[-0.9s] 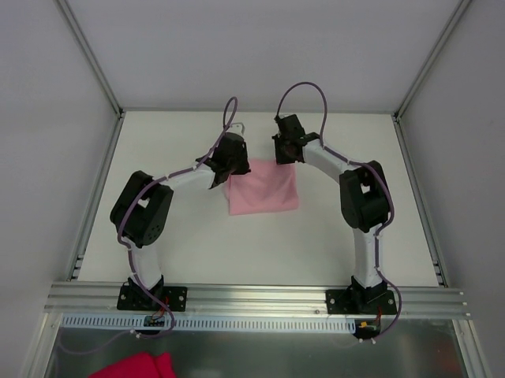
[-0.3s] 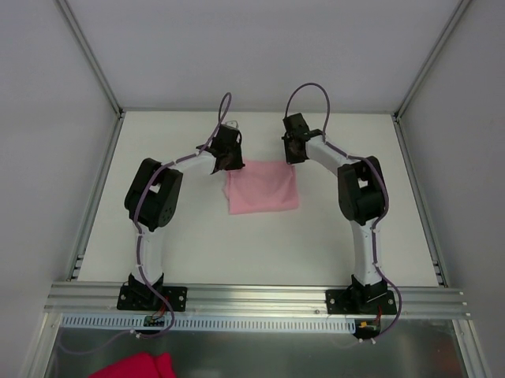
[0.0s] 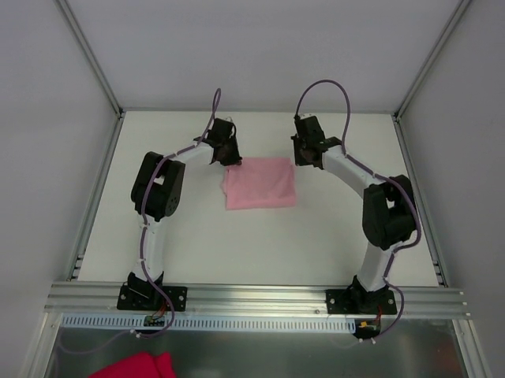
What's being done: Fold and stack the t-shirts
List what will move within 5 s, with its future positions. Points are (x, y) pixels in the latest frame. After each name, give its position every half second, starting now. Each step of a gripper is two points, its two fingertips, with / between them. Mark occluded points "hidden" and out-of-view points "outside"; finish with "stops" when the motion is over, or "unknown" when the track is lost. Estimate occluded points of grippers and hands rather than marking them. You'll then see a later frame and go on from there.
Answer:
robot's left gripper: (240, 162)/(241, 162) (242, 166)/(242, 166) (247, 160)/(247, 160) (269, 177)/(269, 177) (268, 203)/(268, 203) (262, 197)/(278, 198) (228, 153)/(254, 153) (189, 174)/(213, 169) (189, 181)/(211, 174) stops
robot's right gripper: (302, 160)/(302, 160) (285, 172)/(285, 172) (282, 186)/(282, 186) (284, 195)/(284, 195) (285, 179)/(312, 176) (302, 179)/(332, 178) (312, 176)/(342, 177) (316, 175)/(345, 178) (312, 177)/(340, 179) stops

